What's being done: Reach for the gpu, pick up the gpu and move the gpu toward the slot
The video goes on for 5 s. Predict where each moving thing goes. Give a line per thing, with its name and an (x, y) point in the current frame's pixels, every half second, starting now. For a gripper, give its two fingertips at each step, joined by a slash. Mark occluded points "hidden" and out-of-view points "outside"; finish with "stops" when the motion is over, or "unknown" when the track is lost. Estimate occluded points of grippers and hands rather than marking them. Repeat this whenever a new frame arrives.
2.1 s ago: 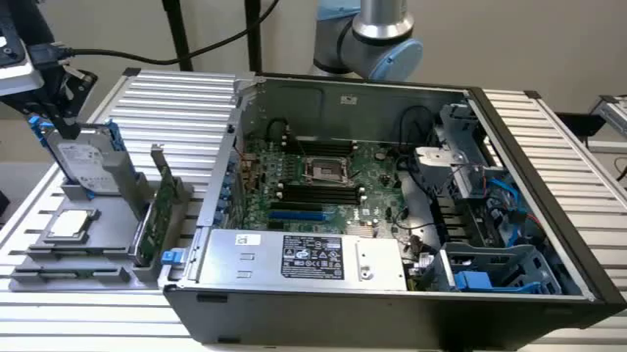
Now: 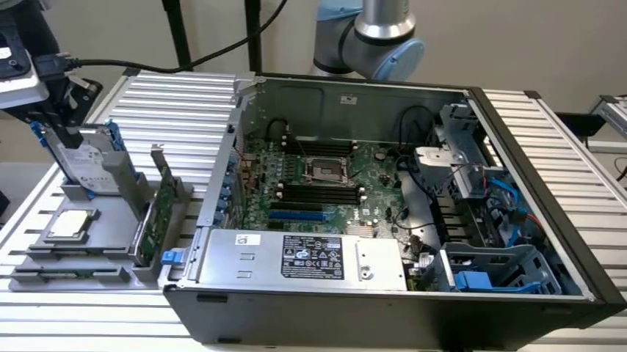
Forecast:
black two-finger gripper: (70, 147)/(77, 145) (81, 153)/(88, 151) (91, 159)/(99, 157) (101, 163)/(109, 161) (111, 167)/(119, 165) (120, 171)/(128, 169) (123, 172)/(133, 170) (122, 172)/(134, 170) (118, 172)/(137, 170) (112, 172)/(143, 172) (113, 175)/(144, 175)

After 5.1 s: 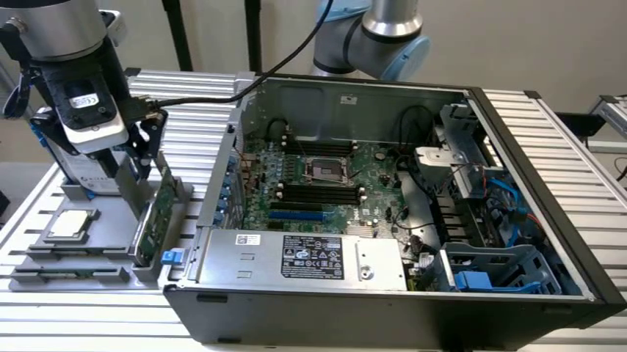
black two-finger gripper: (113, 176)/(144, 176) (114, 181)/(146, 181) (116, 186)/(148, 186) (119, 191)/(150, 191) (120, 196)/(152, 195) (122, 200)/(154, 199) (125, 205)/(155, 203) (127, 209)/(157, 207) (129, 213)/(159, 211) (131, 217)/(161, 215) (133, 219)/(162, 217)

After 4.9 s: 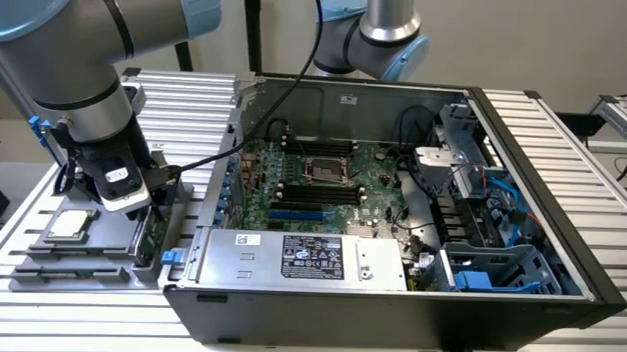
green graphics card: (155, 217) (155, 217) (155, 217) (155, 217) (154, 217) (154, 217) (153, 216) (149, 213) (145, 207) (140, 199) (137, 190)
black two-finger gripper: (132, 219)/(163, 217) (134, 219)/(161, 217) (139, 220)/(155, 218) (140, 220)/(153, 218) (139, 219)/(152, 217) (139, 219)/(152, 217) (139, 218)/(151, 216) (136, 212)/(150, 210) (133, 203)/(146, 202) (128, 193)/(142, 192) (124, 183)/(139, 182)

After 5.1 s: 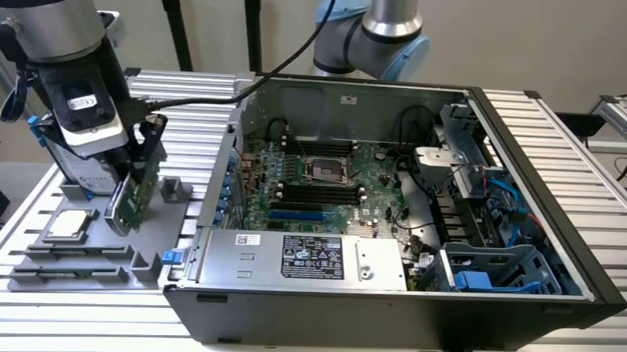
green graphics card: (136, 189) (139, 180) (146, 169) (159, 156) (173, 146) (189, 137) (209, 130) (228, 131) (248, 133) (270, 135) (291, 137)
black two-finger gripper: (123, 181)/(138, 180) (127, 171)/(142, 170) (134, 159)/(149, 158) (147, 145)/(163, 144) (162, 131)/(178, 130) (180, 119)/(195, 119) (200, 112)/(217, 112) (221, 112)/(238, 112) (242, 115)/(259, 115) (263, 120)/(281, 121) (284, 125)/(301, 126)

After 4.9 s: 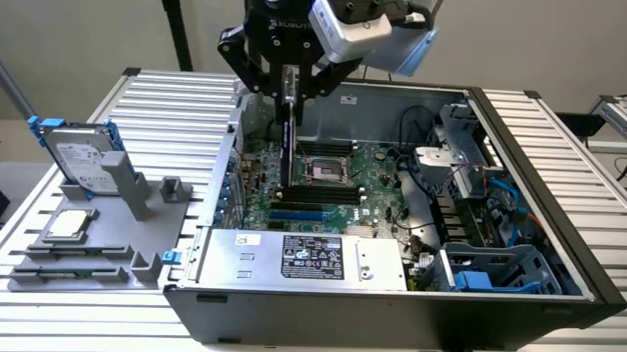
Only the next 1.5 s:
green graphics card: (288, 137) (305, 139) (322, 141) (339, 143)
black two-finger gripper: (280, 124)/(298, 125) (297, 127)/(314, 128) (313, 130)/(331, 131) (330, 133)/(347, 134)

